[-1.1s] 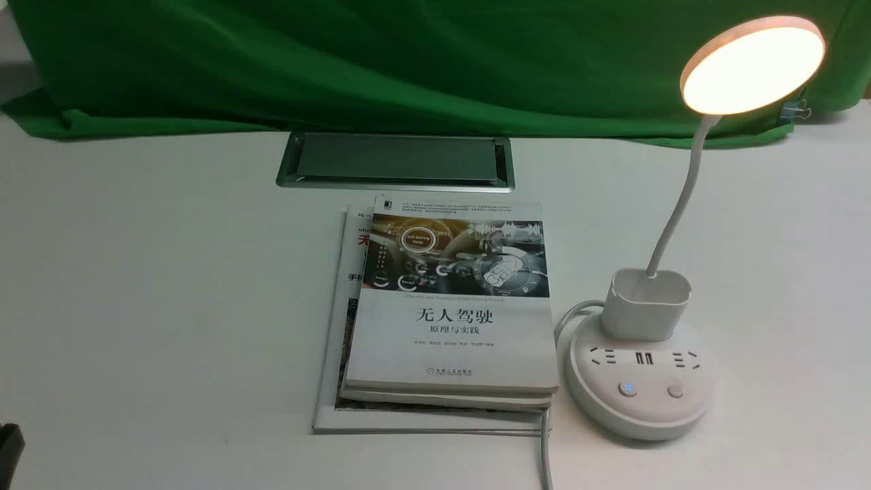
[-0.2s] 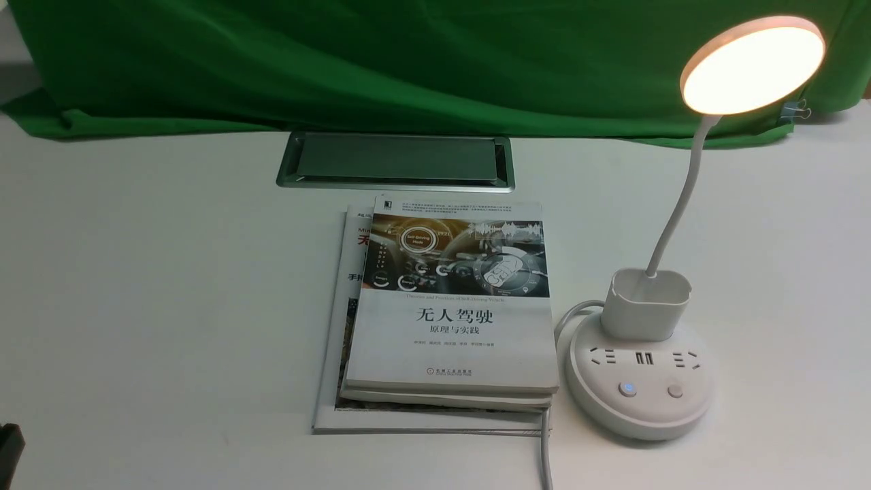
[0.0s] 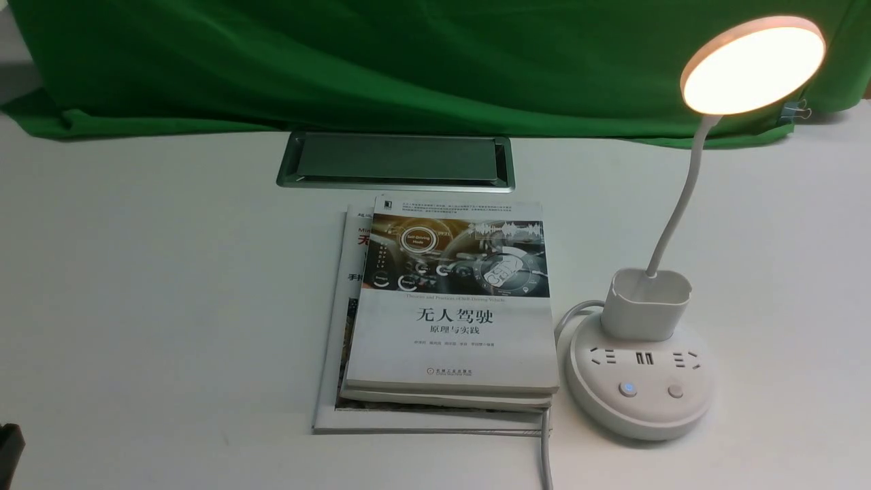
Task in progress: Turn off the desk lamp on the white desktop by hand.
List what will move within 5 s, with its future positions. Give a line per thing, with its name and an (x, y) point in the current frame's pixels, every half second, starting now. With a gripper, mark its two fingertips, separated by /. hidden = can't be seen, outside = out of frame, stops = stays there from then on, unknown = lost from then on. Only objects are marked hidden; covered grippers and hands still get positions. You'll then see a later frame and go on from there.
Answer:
robot's right gripper: outside outside outside (757, 399)/(763, 398) (678, 380)/(683, 379) (673, 387)/(677, 386) (681, 351)/(686, 350) (670, 385)/(675, 384) (681, 355)/(685, 354) (668, 378)/(672, 377) (744, 355)/(749, 354)

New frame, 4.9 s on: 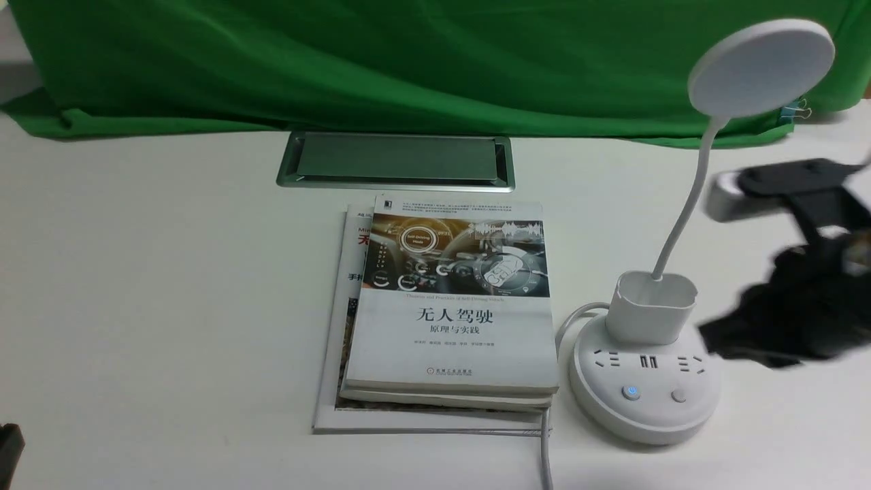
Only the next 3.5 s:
robot's right gripper: (723, 345)/(728, 343) (857, 416)/(864, 415) outside outside outside stops

